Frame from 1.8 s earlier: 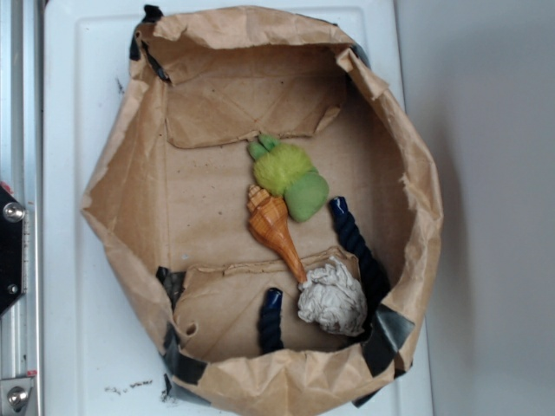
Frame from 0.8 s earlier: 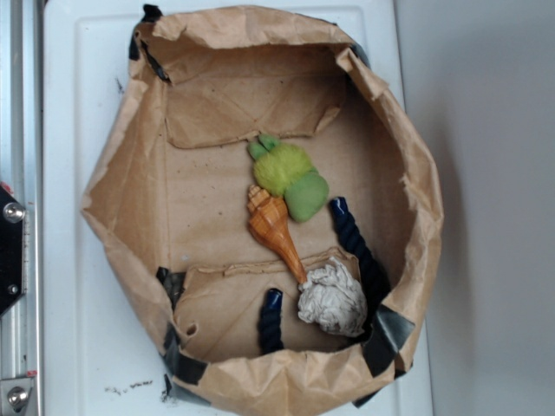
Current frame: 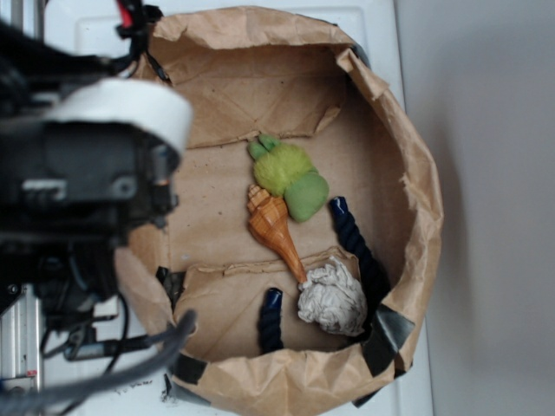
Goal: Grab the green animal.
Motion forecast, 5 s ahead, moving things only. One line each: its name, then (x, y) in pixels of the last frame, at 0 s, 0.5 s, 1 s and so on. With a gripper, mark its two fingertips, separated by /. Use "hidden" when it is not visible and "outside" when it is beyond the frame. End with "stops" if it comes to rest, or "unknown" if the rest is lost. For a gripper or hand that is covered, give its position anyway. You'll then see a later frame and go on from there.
green plush animal: (290, 178) (290, 178) (290, 178) (290, 178) (290, 178) (292, 176) (296, 173) hidden hidden hidden (342, 157)
orange conch shell: (273, 227) (273, 227) (273, 227) (273, 227) (273, 227) (276, 228) (280, 230) (314, 228) (333, 227) stops
black robot gripper: (100, 290)/(100, 178) (123, 267)/(130, 161) (147, 243)/(160, 145) (185, 226)/(201, 137) (234, 213)/(249, 134) (257, 212)/(272, 138) (263, 218)/(277, 147) (297, 216)/(318, 146) (321, 210)/(340, 141) (330, 198)/(337, 128) (340, 185)/(333, 116)

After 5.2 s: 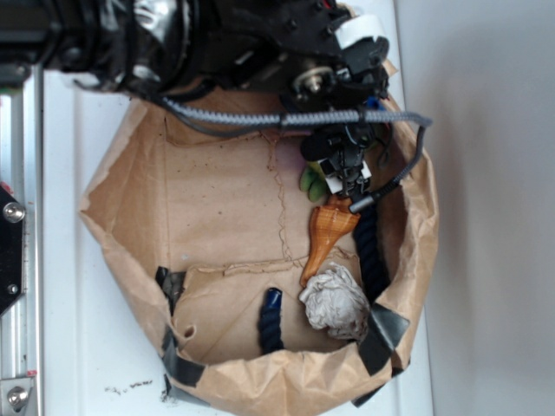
black robot gripper: (343, 180)/(332, 111) (358, 185)/(338, 120) (366, 184)/(342, 129) (363, 171)/(348, 136) (351, 165)/(341, 139) (328, 166)/(321, 139) (289, 164)/(284, 113) (283, 165)/(271, 86) (301, 175)/(281, 99) (320, 190)/(298, 118) (351, 184)/(318, 117)

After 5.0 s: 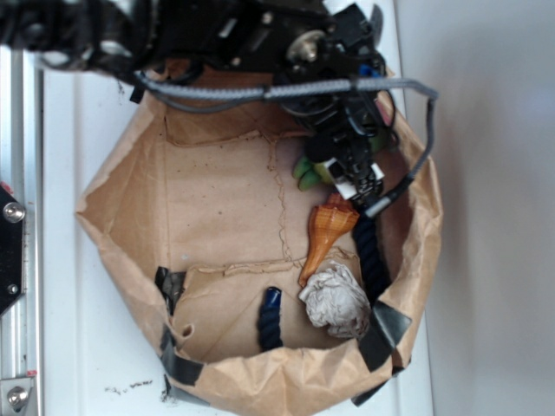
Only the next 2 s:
green plush animal: (342, 151) (342, 152) (343, 156) (292, 148) (242, 140)
orange conch shell: (330, 229) (330, 229) (328, 231) (316, 232) (305, 233)
black robot gripper: (351, 184)/(318, 117) (362, 186)/(335, 123) (364, 175)/(347, 136) (322, 168)/(308, 132) (279, 161)/(269, 128)

